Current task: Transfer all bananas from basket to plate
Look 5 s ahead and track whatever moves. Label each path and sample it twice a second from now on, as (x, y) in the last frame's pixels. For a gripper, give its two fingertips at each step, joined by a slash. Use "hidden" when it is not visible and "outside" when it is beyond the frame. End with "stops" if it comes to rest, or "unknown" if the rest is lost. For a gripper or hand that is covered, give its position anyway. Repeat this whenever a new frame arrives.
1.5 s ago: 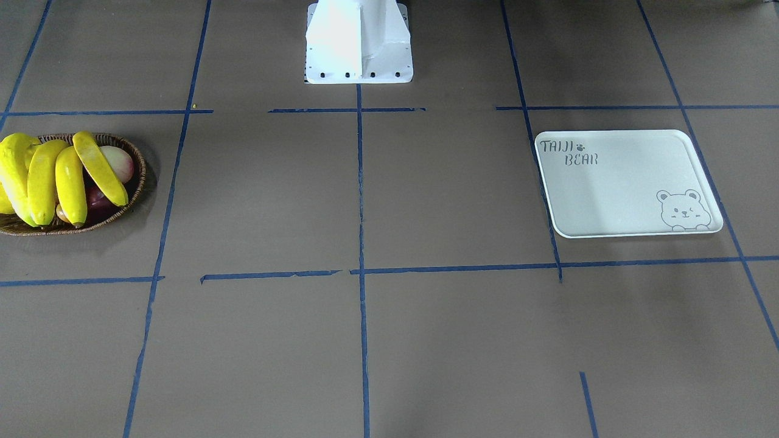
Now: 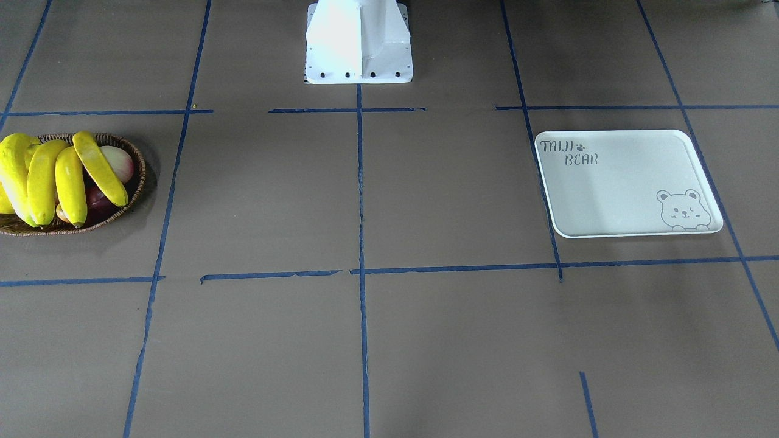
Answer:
robot's right gripper: outside outside outside outside (41, 126)/outside (98, 120)/(51, 141) (108, 129)/(64, 149) (108, 135)/(71, 151) (107, 137)/(76, 151) (104, 139)/(77, 150) (96, 140)/(78, 148)

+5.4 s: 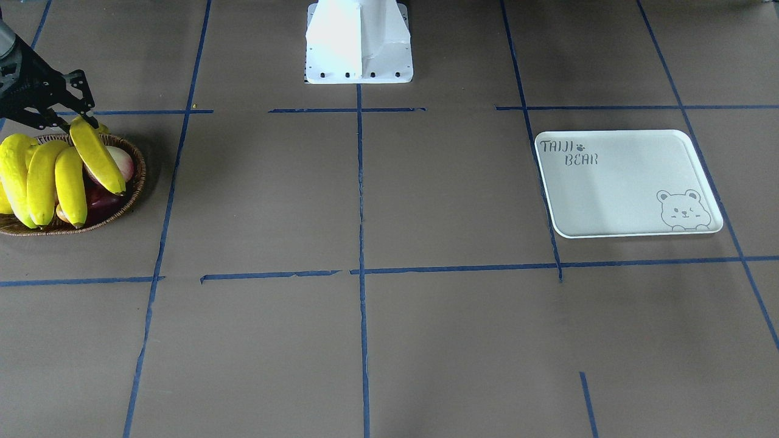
darker yellow banana: (96, 155) (186, 162) (260, 162) (299, 149) (338, 136) (349, 133) (353, 133) (357, 133) (373, 144) (496, 188) (601, 190)
robot's left gripper: outside outside (735, 207)/(701, 204) (572, 195)/(547, 191) (434, 149)/(404, 143) (381, 137)/(350, 130) (364, 135)/(331, 127) (352, 139)/(338, 136) (365, 152)/(353, 149) (481, 201)/(470, 202) (649, 209)/(638, 210)
robot's right gripper: (96, 127)/(77, 136) (184, 141)/(167, 147) (280, 130)/(264, 136) (327, 118)/(312, 127) (347, 108)/(332, 118) (359, 100)/(344, 110) (360, 100)/(345, 110) (361, 98)/(346, 109) (367, 83)/(332, 110) (356, 87)/(319, 113) (293, 120)/(252, 136)

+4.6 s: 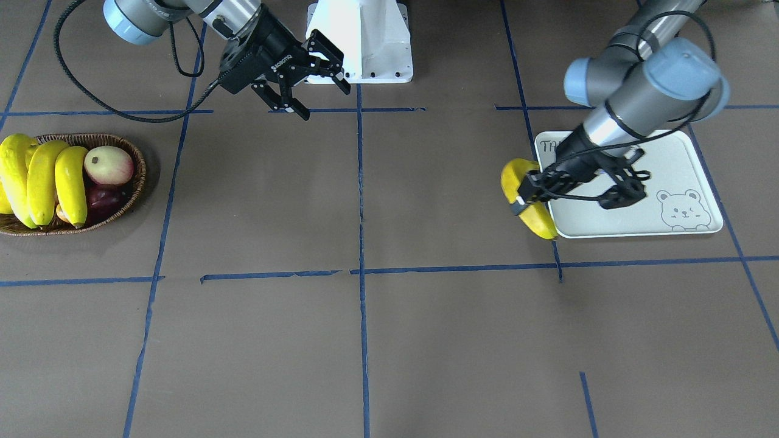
darker yellow banana: (526, 198) (622, 188) (686, 183) (679, 186) (673, 190) stops
robot's left gripper: (521, 210)/(511, 211) (665, 203)/(654, 205) (687, 191)/(676, 193) (688, 190)/(672, 195) (686, 181)/(653, 187) (659, 164)/(624, 170) (613, 164)/(577, 172) (605, 164)/(569, 172) stops
robot's right gripper: (349, 92)/(311, 117) (271, 127)/(229, 142) (196, 144)/(153, 157) (178, 150)/(133, 162) (137, 151)/(91, 165) (44, 145)/outside outside (26, 150)/outside (28, 147)/outside (26, 150)/outside (32, 151)/outside

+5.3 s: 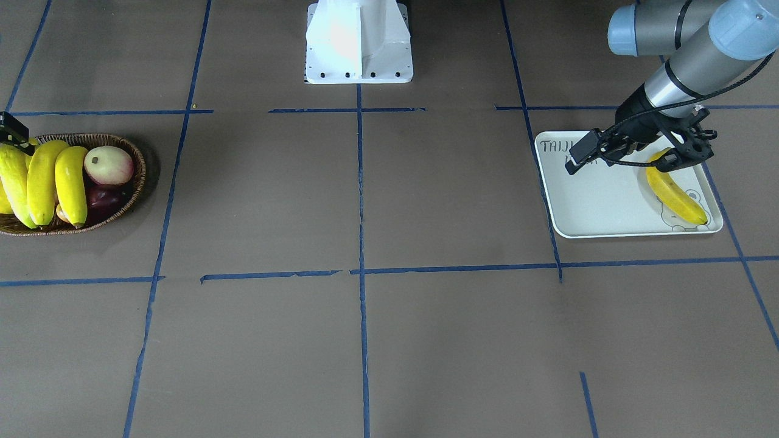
bright yellow banana: (15, 178) (9, 183) (3, 189) (65, 182) (199, 162) (332, 142) (347, 136) (360, 132) (389, 146) (418, 160) (528, 192)
robot's left gripper: (605, 164)/(569, 171) (604, 164)/(568, 171) (600, 166)/(565, 173) (571, 167)/(535, 175) (506, 175)/(471, 182) (436, 181)/(408, 182) (386, 156)/(355, 154) (358, 145)/(337, 143) (353, 146)/(342, 145) (391, 173)/(381, 174) (548, 217)/(539, 218)
robot's right gripper: (34, 152)/outside (14, 153)/outside outside (86, 155)/(69, 160) (264, 142)/(248, 147) (343, 111)/(329, 118) (366, 97)/(352, 105) (368, 96)/(354, 105) (379, 87)/(356, 103) (362, 88)/(324, 111) (257, 126)/(214, 141)

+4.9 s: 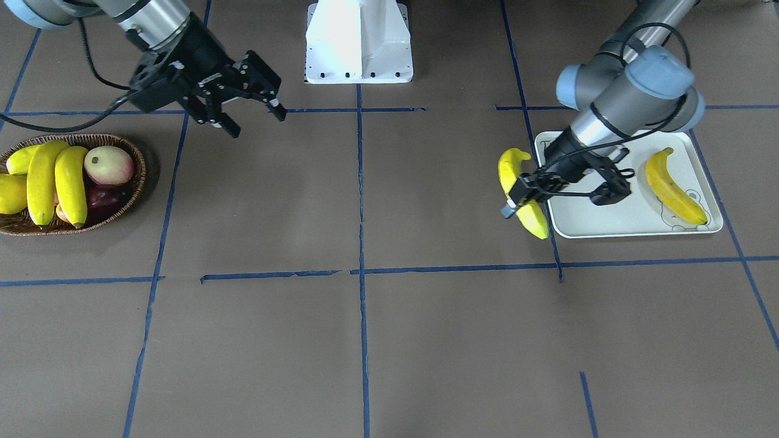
bright yellow banana: (520, 192) (558, 190) (597, 188) (635, 186) stops
thick curved yellow banana: (41, 181) (41, 181) (41, 181) (41, 181) (41, 181) (41, 181) (41, 181) (41, 181) (37, 179) (29, 174) (20, 169)
robot's left gripper: (509, 214)/(500, 215) (635, 196)/(625, 198) (653, 187)/(640, 190) (651, 171)/(621, 174) (645, 151)/(616, 152) (638, 151)/(608, 152) stops
robot's right gripper: (285, 117)/(243, 133) (184, 148)/(139, 160) (163, 151)/(117, 163) (140, 149)/(94, 159) (78, 136)/(29, 147) (48, 141)/(1, 151) (47, 150)/(4, 159) (55, 152)/(12, 161) (55, 158)/(15, 166) (53, 160)/(21, 167) (38, 153)/(19, 157)

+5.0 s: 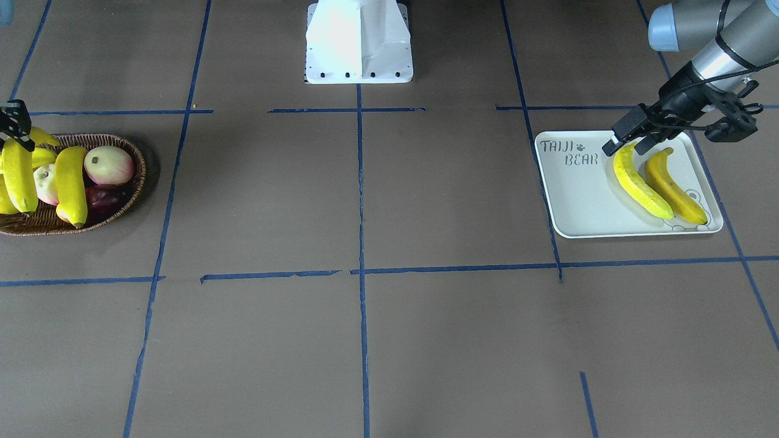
thick curved yellow banana: (19, 169) (2, 142) (70, 154) (196, 150) (285, 144) (313, 135) (341, 127) (373, 125) (415, 141) (464, 156) (526, 169)
robot's left gripper: (635, 153)/(606, 154) (633, 154)/(603, 154) (587, 162)/(558, 162) (511, 161)/(482, 163) (463, 156)/(431, 155) (396, 136)/(359, 130) (370, 132)/(333, 127) (354, 134)/(339, 132) (366, 144)/(353, 143) (495, 185)/(484, 187) (608, 198)/(598, 201)
robot's right gripper: (36, 151)/(17, 155) outside (92, 142)/(77, 148) (253, 133)/(238, 139) (338, 100)/(325, 109) (362, 96)/(348, 105) (366, 95)/(352, 105) (368, 93)/(352, 104) (373, 78)/(338, 103) (349, 74)/(309, 97) (296, 94)/(251, 110)

